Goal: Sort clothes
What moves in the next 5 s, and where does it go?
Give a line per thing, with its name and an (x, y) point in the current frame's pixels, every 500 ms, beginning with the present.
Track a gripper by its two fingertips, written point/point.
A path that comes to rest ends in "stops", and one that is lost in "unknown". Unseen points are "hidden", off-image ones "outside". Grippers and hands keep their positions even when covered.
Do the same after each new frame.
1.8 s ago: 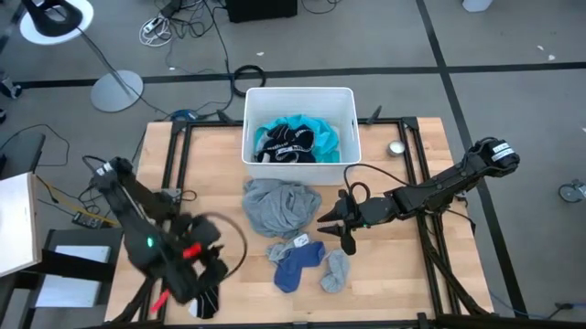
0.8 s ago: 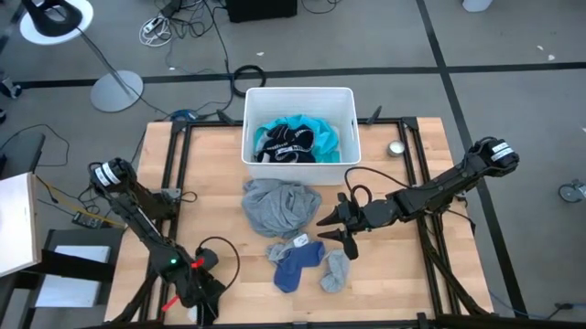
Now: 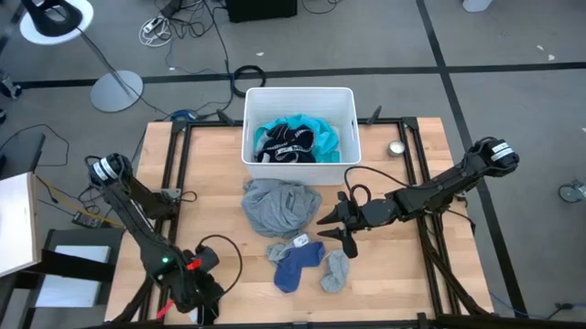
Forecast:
black striped sock: (205, 306) (204, 308) (219, 259) (266, 166) (280, 136) stops
gray shirt: (279, 207) (279, 207) (279, 207) (279, 207) (279, 207) (279, 207) (279, 207) (279, 207) (278, 207) (277, 207) (285, 170)
robot's left gripper: (212, 282)/(214, 284) (198, 283)/(201, 287) (216, 240)/(216, 240) (247, 137)/(247, 137) (268, 107)/(270, 110) (249, 131)/(252, 139) (226, 176)/(230, 182) (233, 203)/(237, 209) (237, 212)/(240, 217) stops
robot's right gripper: (318, 234)/(317, 224) (318, 233)/(317, 223) (317, 229)/(316, 220) (316, 227)/(316, 219) (315, 220)/(315, 211) (306, 214)/(307, 205) (295, 233)/(295, 224) (279, 222)/(280, 213) (277, 218)/(278, 214) (280, 193)/(280, 193) (292, 113)/(293, 113)

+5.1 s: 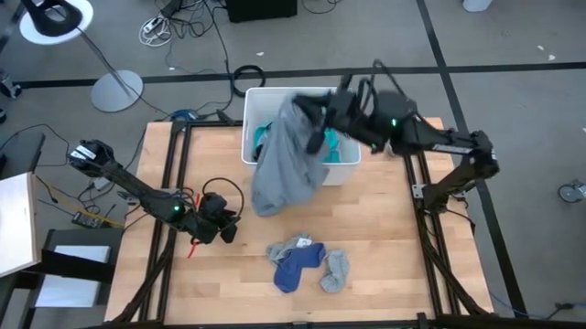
gray shirt: (287, 161) (301, 139) (309, 138) (309, 155) stops
robot's right gripper: (294, 94)/(294, 93) outside (317, 70)/(318, 69) (314, 120)/(315, 119) (311, 134)/(318, 127) (300, 140)/(303, 131) (306, 180)/(307, 172) (322, 197)/(325, 190) (297, 193)/(300, 187) (293, 176)/(293, 176) (301, 176)/(301, 176)

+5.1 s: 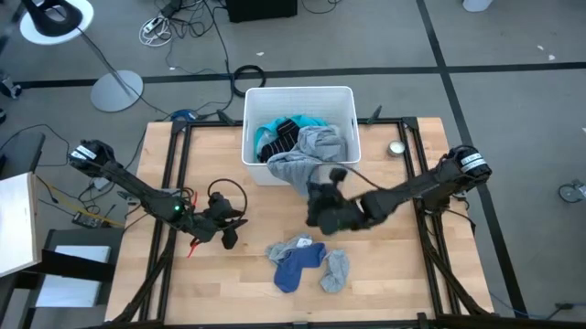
gray shirt: (308, 158) (308, 158) (308, 158) (308, 156) (308, 152) (314, 142) (316, 144) stops
robot's right gripper: (307, 182)/(307, 182) (314, 205)/(314, 199) (314, 195)/(309, 188) (309, 174)/(304, 170) (297, 160)/(297, 160) (314, 110)/(314, 110) (301, 122)/(301, 122) (312, 143)/(312, 143) (308, 128)/(311, 126) (324, 142)/(327, 137) (351, 213)/(351, 206)

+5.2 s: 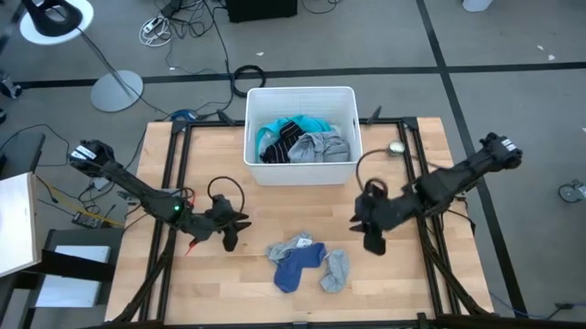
gray sock: (284, 249) (284, 249) (284, 249) (287, 247) (285, 244) (276, 222) (283, 153) (278, 123) (280, 136) (280, 144) (281, 144)
robot's left gripper: (249, 217)/(252, 223) (252, 229)/(253, 236) (268, 243)/(268, 251) (278, 252)/(278, 260) (280, 253)/(280, 253) (279, 222)/(279, 222) (278, 119)/(278, 119) (275, 99)/(276, 101) (275, 122)/(278, 129) (260, 138)/(264, 147) (256, 205)/(257, 216)
robot's right gripper: (351, 229)/(351, 221) (351, 259)/(352, 253) (354, 257)/(355, 253) (350, 262)/(351, 257) (350, 262)/(351, 258) (349, 262)/(350, 257) (348, 260)/(349, 256) (346, 258)/(347, 253) stops

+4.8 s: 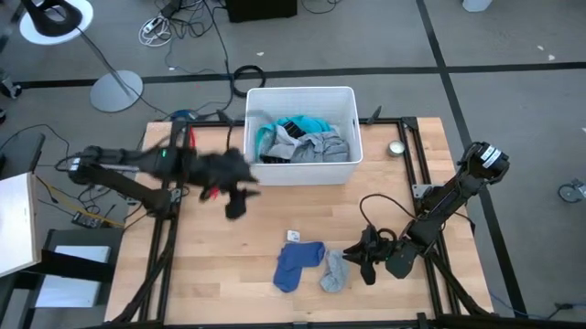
gray sock: (335, 271) (334, 270) (333, 269) (332, 265) (326, 246) (298, 179) (297, 124) (308, 122) (309, 133) stops
robot's left gripper: (259, 178)/(261, 189) (255, 224)/(256, 235) (254, 230)/(255, 241) (254, 229)/(255, 240) (254, 229)/(255, 240) (255, 226)/(255, 237) (255, 222)/(256, 233) (254, 220)/(255, 231) (254, 220)/(256, 231) (260, 224)/(261, 235) (275, 238)/(276, 248)
robot's right gripper: (343, 257)/(344, 253) (341, 262)/(341, 257) (339, 256)/(339, 251) (339, 248)/(339, 248) (339, 234)/(339, 234) (304, 165)/(304, 165) (309, 72)/(309, 72) (310, 117)/(312, 115) (310, 130)/(318, 121) (328, 145)/(336, 134) (351, 205)/(358, 191)

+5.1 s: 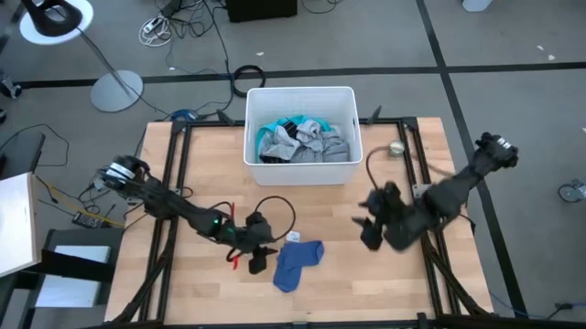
blue sock with white tag: (300, 253) (304, 253) (313, 257) (308, 207) (302, 158) (291, 119) (290, 126) (290, 131) stops
blue sock: (289, 270) (290, 270) (298, 271) (297, 270) (297, 270) (297, 270) (297, 270) (297, 270) (297, 270) (297, 270) (291, 234)
robot's left gripper: (276, 241)/(277, 251) (285, 250)/(287, 259) (302, 255)/(302, 255) (310, 236)/(310, 236) (313, 152)/(313, 152) (289, 113)/(289, 113) (284, 129)/(285, 130) (290, 121)/(294, 128) (296, 167)/(297, 176) (281, 203)/(281, 213) (260, 213)/(260, 222)
robot's right gripper: (352, 218)/(359, 204) (352, 245)/(360, 233) (346, 250)/(354, 238) (347, 251)/(354, 238) (347, 250)/(354, 237) (347, 249)/(354, 236) (346, 248)/(354, 235) (346, 248)/(353, 235) (334, 255)/(340, 241) (308, 259)/(313, 246) (297, 245)/(297, 245)

